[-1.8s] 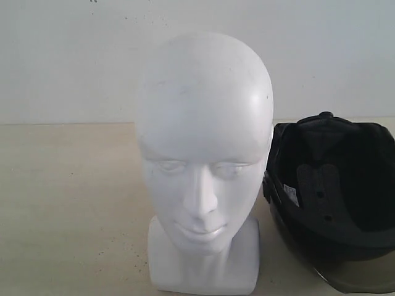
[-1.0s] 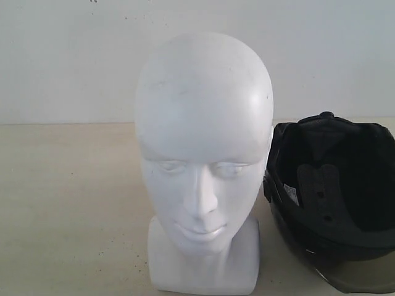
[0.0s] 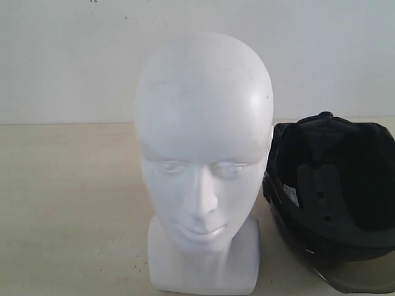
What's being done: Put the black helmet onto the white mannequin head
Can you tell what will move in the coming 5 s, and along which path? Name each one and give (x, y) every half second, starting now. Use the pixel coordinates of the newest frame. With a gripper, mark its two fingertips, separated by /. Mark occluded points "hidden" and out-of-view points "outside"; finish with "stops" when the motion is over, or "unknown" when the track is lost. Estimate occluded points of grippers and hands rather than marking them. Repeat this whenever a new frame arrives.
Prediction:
black robot gripper: outside outside (351, 194)/(359, 219) (360, 205)/(367, 230) (370, 215)/(375, 242) (380, 225)/(383, 253) (373, 225)/(377, 251) (369, 225)/(375, 250) (345, 212)/(351, 236) (315, 195)/(322, 219) (292, 185)/(298, 210)

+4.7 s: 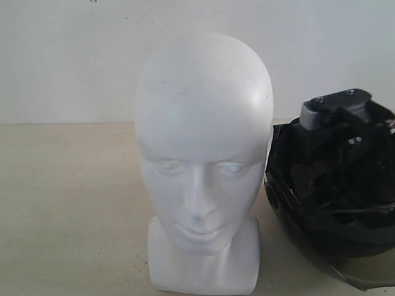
black helmet with tinted visor: (338, 195) (338, 195) (336, 192) (336, 191) (336, 191) (336, 191) (336, 191) (336, 191) (337, 183) stops
black robot gripper: (302, 188)/(310, 213) (285, 184)/(290, 208) (302, 202)/(305, 227) (304, 203)/(305, 227) (291, 187)/(294, 210) (286, 181)/(290, 205) (293, 191)/(296, 216) (307, 203)/(309, 225) (320, 194)/(320, 218) (309, 182)/(309, 207) (295, 181)/(293, 204)

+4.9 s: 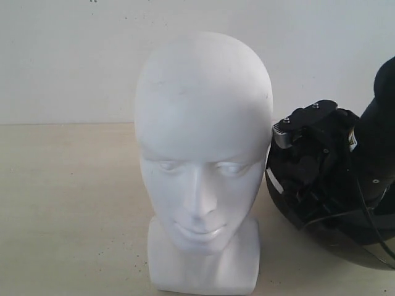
black helmet with tinted visor: (337, 183) (336, 183) (339, 179) (344, 170) (350, 173) (356, 176) (364, 130) (362, 65) (380, 38) (394, 59) (376, 37)
black robot gripper: (295, 179)/(295, 203) (294, 188)/(285, 208) (301, 182)/(292, 202) (317, 173)/(309, 190) (316, 171)/(306, 187) (315, 170)/(304, 185) (321, 112)/(309, 127) (324, 38)/(312, 51) outside outside outside

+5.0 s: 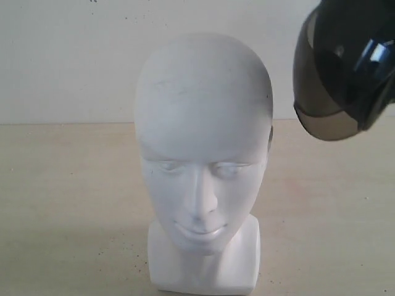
black helmet with tinted visor: (376, 37) (330, 6) (291, 0) hidden hidden hidden hidden hidden hidden hidden (136, 0)

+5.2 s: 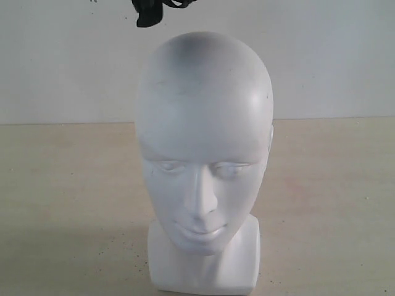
black helmet with tinted visor: (136, 0) (99, 0) (83, 3) (96, 3) (105, 9) (106, 12) (113, 6) (115, 9) (118, 27) (120, 35) (128, 41)
black robot gripper: outside outside (197, 0)/(201, 0) (213, 0)/(216, 0) (222, 0)/(225, 0) (222, 0)/(225, 0) (232, 0)/(236, 0) (231, 0)/(235, 1) (219, 0)/(225, 7) (222, 1)/(228, 11) (230, 4)/(236, 19)

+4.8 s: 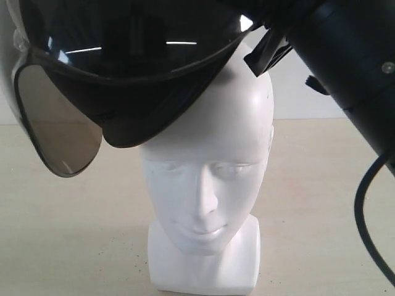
black helmet with tinted visor: (127, 40) (132, 43) (171, 53) (186, 62) (197, 69) (200, 71) (201, 71) (202, 69) stops
black robot gripper: (230, 3)/(236, 18) (235, 7)/(241, 22) (288, 32)/(296, 45) (308, 47)/(317, 60) (321, 58)/(331, 71) (324, 60)/(334, 73) stops

